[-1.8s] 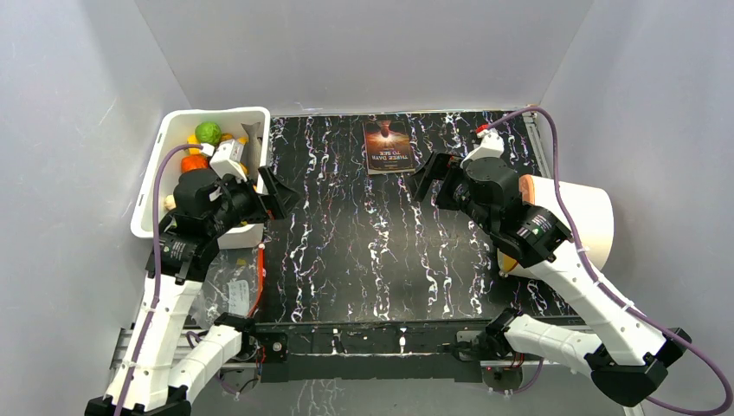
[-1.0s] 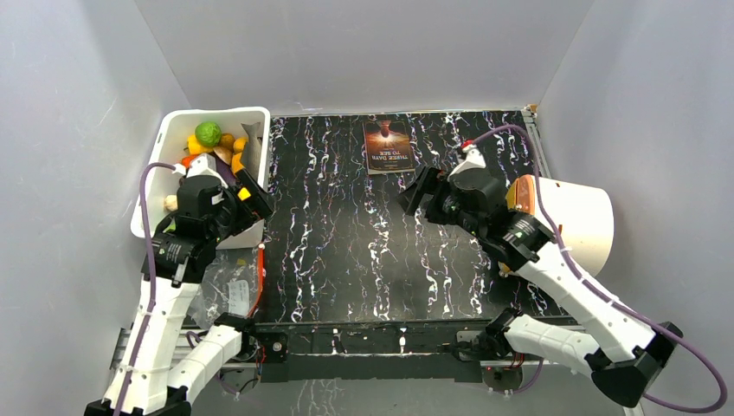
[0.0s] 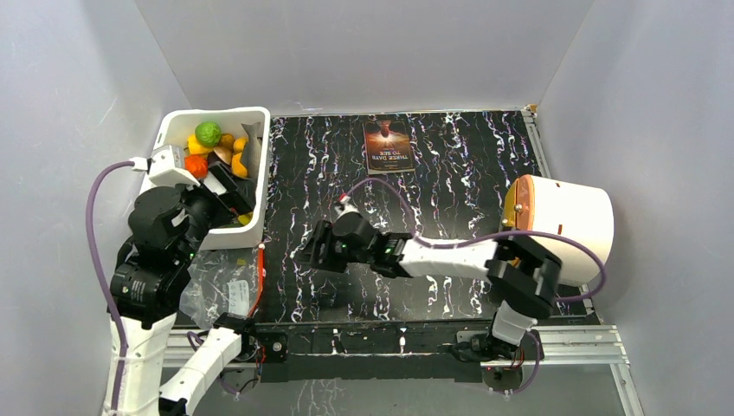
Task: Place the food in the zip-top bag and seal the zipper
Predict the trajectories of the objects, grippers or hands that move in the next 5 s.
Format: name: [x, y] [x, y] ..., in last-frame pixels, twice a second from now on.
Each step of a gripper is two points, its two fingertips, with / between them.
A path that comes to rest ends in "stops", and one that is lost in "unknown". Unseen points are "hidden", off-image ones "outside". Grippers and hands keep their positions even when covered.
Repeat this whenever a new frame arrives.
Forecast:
clear zip-top bag with orange zipper: [218, 286] [218, 286] [218, 286] [219, 286] [240, 281] [293, 241] [331, 220] [337, 230] [337, 236] [341, 236] [344, 236]
robot's left gripper: [219, 192]/[253, 180] [200, 182]/[236, 170] [200, 183]/[236, 172] [203, 184]/[239, 174] [213, 190]/[248, 181] [260, 198]/[287, 194] [300, 203]/[319, 199] [325, 215]/[339, 209] [340, 216]/[345, 214] stops
robot's right gripper: [298, 261]/[311, 264] [271, 291]/[279, 293] [249, 292]/[258, 294] [254, 294]/[254, 294] [273, 276]/[273, 276] [313, 222]/[313, 222] [342, 217]/[342, 217] [343, 242]/[343, 242] [340, 240]/[341, 240] [344, 241]/[349, 238] [346, 256]/[349, 255]

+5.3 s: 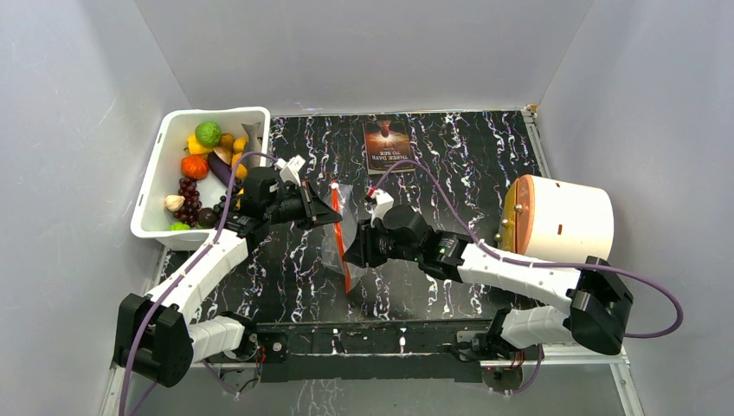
clear zip-top bag with orange zipper: [344, 237] [340, 235] [336, 231] [335, 229] [333, 226] [341, 226] [345, 227] [341, 227] [340, 217] [336, 223] [336, 228]
robot's right gripper: [344, 257]/[347, 255] [347, 257]/[349, 257] [345, 258]/[347, 258] [341, 254]/[345, 254] [338, 250]/[338, 250] [343, 239]/[343, 239] [343, 240]/[343, 240] [342, 241]/[342, 241] [360, 238]/[360, 238] [357, 232]/[368, 232] [348, 214]/[361, 216]

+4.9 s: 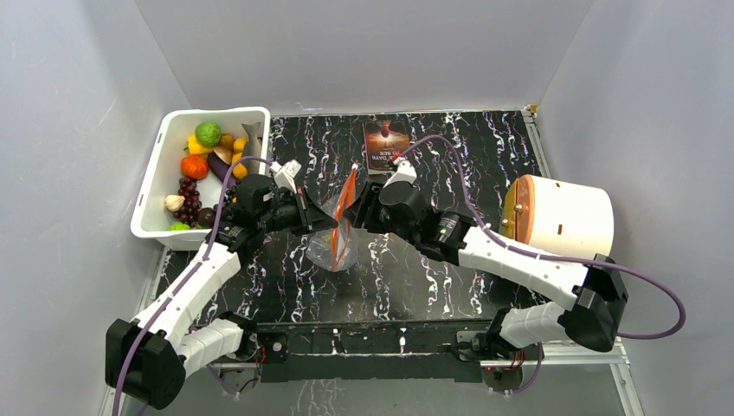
clear zip-top bag with orange zipper: [336, 228] [337, 227] [338, 224] [353, 219] [389, 200] [379, 222] [368, 222] [372, 215] [388, 207] [404, 207] [422, 207]
robot's left gripper: [338, 223]/[338, 223] [339, 224]/[339, 224] [340, 223]/[340, 223] [342, 219]/[345, 218] [353, 208]/[366, 208] [352, 212]/[370, 212] [349, 210]/[352, 211] [342, 209]/[342, 209] [356, 207]/[367, 208] [340, 195]/[363, 197] [289, 181]/[317, 177]
robot's right gripper: [347, 212]/[359, 214] [347, 215]/[357, 216] [377, 213]/[377, 213] [390, 208]/[390, 208] [396, 187]/[396, 187] [373, 212]/[373, 212] [377, 210]/[377, 210] [405, 195]/[405, 195] [406, 193]/[406, 193] [426, 196]/[426, 196] [426, 191]/[426, 191]

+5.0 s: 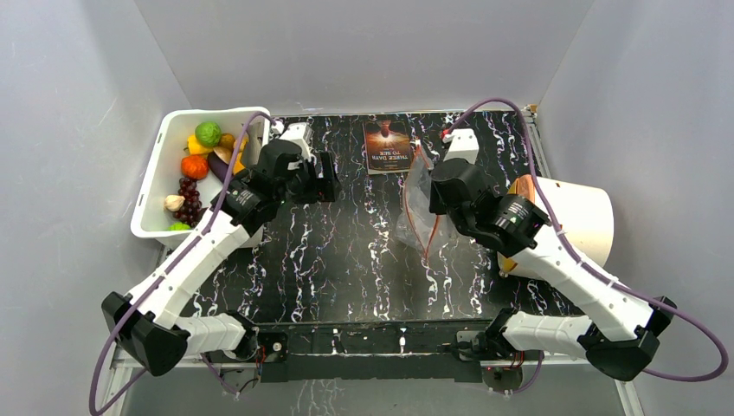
clear zip-top bag with orange zipper: [423, 206] [408, 219] [401, 220] [399, 220] [397, 220] [396, 220] [395, 216] [389, 204] [365, 207] [348, 210] [340, 208]
yellow toy pear: hidden [248, 199] [248, 199] [247, 200] [246, 201] [244, 202] [241, 196] [246, 180] [281, 176] [311, 180] [325, 187]
robot's left gripper: [313, 187]/[341, 186] [250, 180]/[274, 170] [228, 191]/[248, 178] [236, 200]/[256, 188] [238, 200]/[256, 189] [241, 199]/[255, 191] [232, 199]/[246, 190] [224, 183]/[238, 175] [246, 174]/[259, 168] [287, 176]/[296, 174] [307, 180]/[311, 178]
robot's right gripper: [434, 189]/[434, 189] [413, 202]/[413, 202] [405, 205]/[405, 205] [404, 205]/[404, 205] [405, 204]/[405, 204] [406, 202]/[406, 202] [406, 203]/[406, 203] [407, 187]/[407, 187] [388, 188]/[388, 188] [365, 188]/[365, 188] [352, 192]/[352, 192]

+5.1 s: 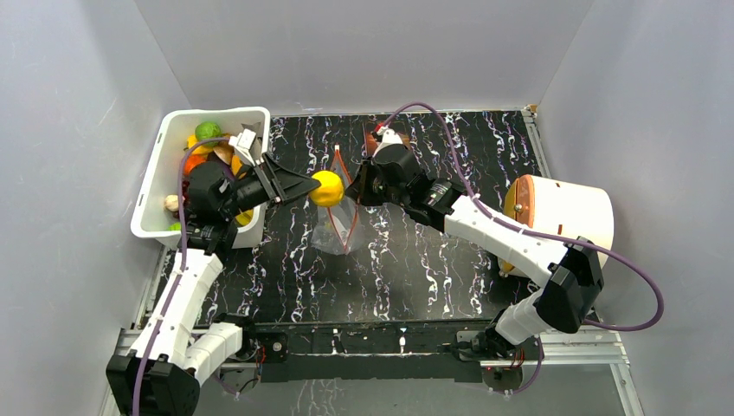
clear zip-top bag with orange zipper: [339, 208] [339, 204] [340, 198] [341, 196] [340, 201] [347, 202] [346, 207] [345, 210] [352, 205] [359, 203] [379, 207]
yellow toy pear: [327, 188] [328, 194] [327, 198] [330, 202] [342, 205] [355, 208] [351, 212] [350, 214] [361, 214] [369, 213] [386, 217]
robot's left gripper: [316, 188]/[319, 185] [324, 192]/[326, 188] [321, 198]/[326, 195] [316, 202]/[324, 198] [311, 199]/[325, 196] [306, 210]/[323, 206] [313, 206]/[328, 202] [331, 192]/[331, 192] [327, 194]/[327, 194] [336, 200]/[342, 198] [321, 189]/[342, 187]
robot's right gripper: [347, 191]/[347, 191] [342, 189]/[342, 189] [345, 188]/[345, 188] [338, 189]/[338, 189] [344, 189]/[344, 189] [353, 190]/[353, 190] [352, 193]/[352, 193] [353, 192]/[353, 192] [371, 180]/[371, 180] [385, 188]/[385, 188] [416, 185]/[416, 185]

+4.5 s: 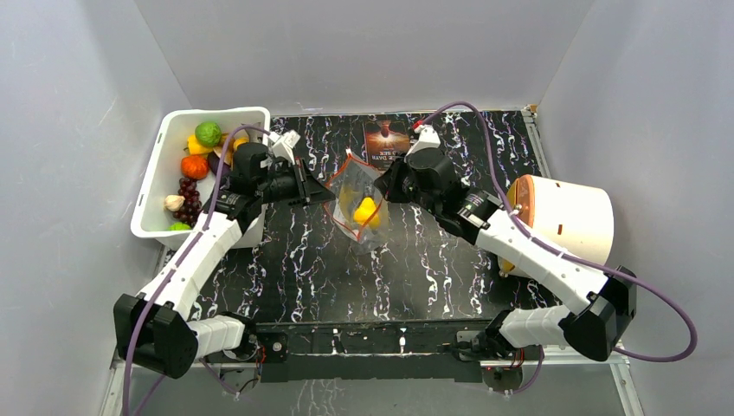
clear zip-top bag with orange zipper: [357, 202] [377, 206] [397, 210] [390, 215] [380, 221] [376, 222] [373, 221] [370, 219] [370, 219] [386, 215] [407, 212]
yellow toy pear: [367, 213] [384, 216] [401, 220] [391, 225] [378, 229] [373, 231] [371, 230] [369, 230] [369, 230] [384, 226] [412, 221]
gray toy fish: [252, 152] [252, 152] [252, 152] [252, 152] [252, 152] [252, 152] [252, 152] [252, 152] [247, 153] [235, 141] [269, 149]
robot's left gripper: [336, 197]/[336, 197] [327, 192]/[346, 190] [306, 186]/[332, 182] [268, 165]/[292, 155] [243, 151]/[260, 141] [239, 146]/[252, 137] [247, 133]/[256, 129] [257, 135]/[257, 135] [242, 124]/[242, 124] [222, 110]/[223, 110] [240, 113]/[240, 113]
robot's right gripper: [377, 181]/[377, 181] [411, 187]/[411, 187] [405, 192]/[405, 192] [382, 200]/[382, 200] [385, 200]/[385, 200] [384, 202]/[384, 202] [380, 205]/[380, 205] [377, 201]/[377, 201] [383, 200]/[383, 200] [394, 196]/[394, 196] [413, 191]/[413, 191]

